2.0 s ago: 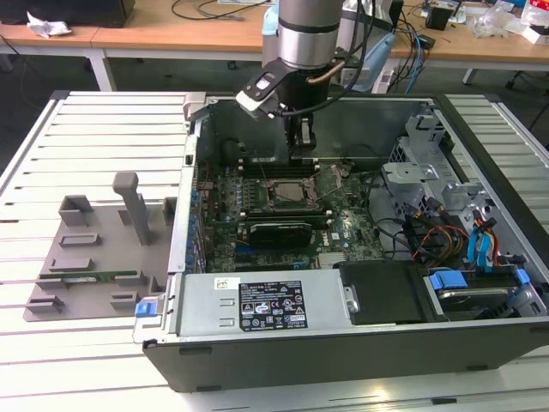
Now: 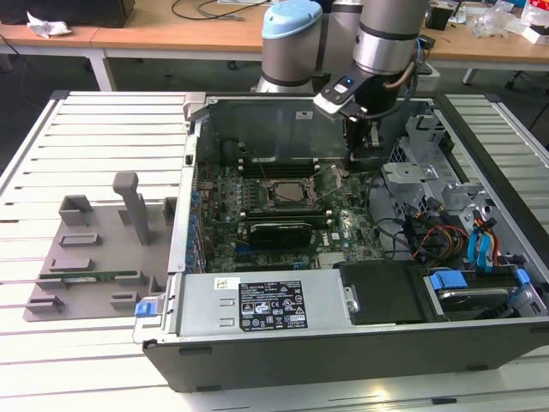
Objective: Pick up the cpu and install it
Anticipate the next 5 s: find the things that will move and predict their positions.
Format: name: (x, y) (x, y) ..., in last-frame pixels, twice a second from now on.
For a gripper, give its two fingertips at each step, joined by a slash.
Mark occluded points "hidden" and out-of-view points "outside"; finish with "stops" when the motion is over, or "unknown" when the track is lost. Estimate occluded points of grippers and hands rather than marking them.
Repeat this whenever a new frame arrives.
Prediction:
metal CPU socket retention frame: (324, 183) (323, 182) (322, 181) (317, 180) (309, 178) (299, 185) (289, 191) stops
gripper: (349, 172)/(349, 172) (349, 178)/(349, 177) (343, 179)/(343, 179) (330, 179)/(330, 179) (322, 179)/(322, 179) (318, 180)/(318, 180) (314, 181)/(314, 181) (307, 186)/(307, 185) (298, 189)/(298, 189) (288, 192)/(288, 192) (281, 194)/(281, 194)

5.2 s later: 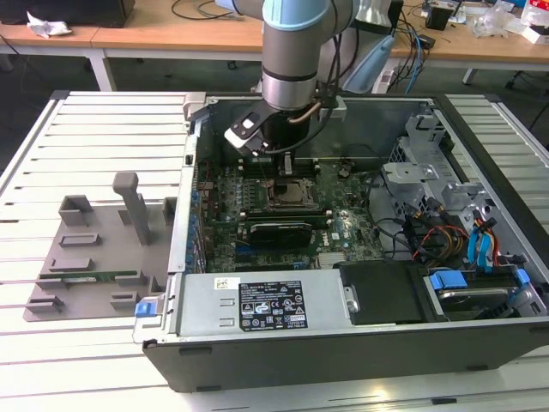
gripper: (279, 194)/(279, 194) (278, 195)/(278, 195) (283, 194)/(283, 194) (290, 189)/(290, 189) (292, 180)/(292, 180) (294, 168)/(294, 168) stops

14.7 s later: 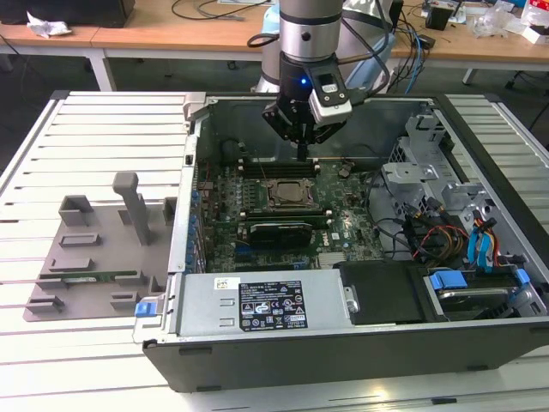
gripper: (301, 164)/(301, 164) (301, 164)/(301, 164) (302, 164)/(301, 164) (302, 164)/(301, 164) (299, 165)/(299, 165) (296, 166)/(296, 166) (294, 166)/(294, 166) (287, 166)/(286, 166) (280, 166)/(280, 166) (277, 167)/(276, 167) (271, 167)/(271, 167)

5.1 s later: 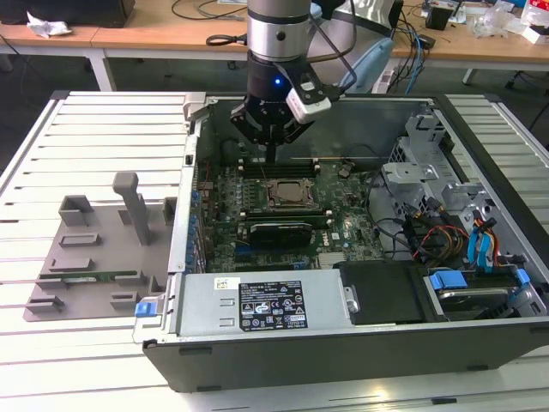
gripper: (270, 167)/(270, 167) (268, 167)/(267, 167) (264, 167)/(264, 167) (253, 166)/(252, 166) (248, 166)/(248, 166) (249, 162)/(248, 162) (252, 162)/(252, 162) (256, 162)/(255, 162) (259, 162)/(258, 162) (262, 162)/(261, 162) (265, 162)/(265, 162)

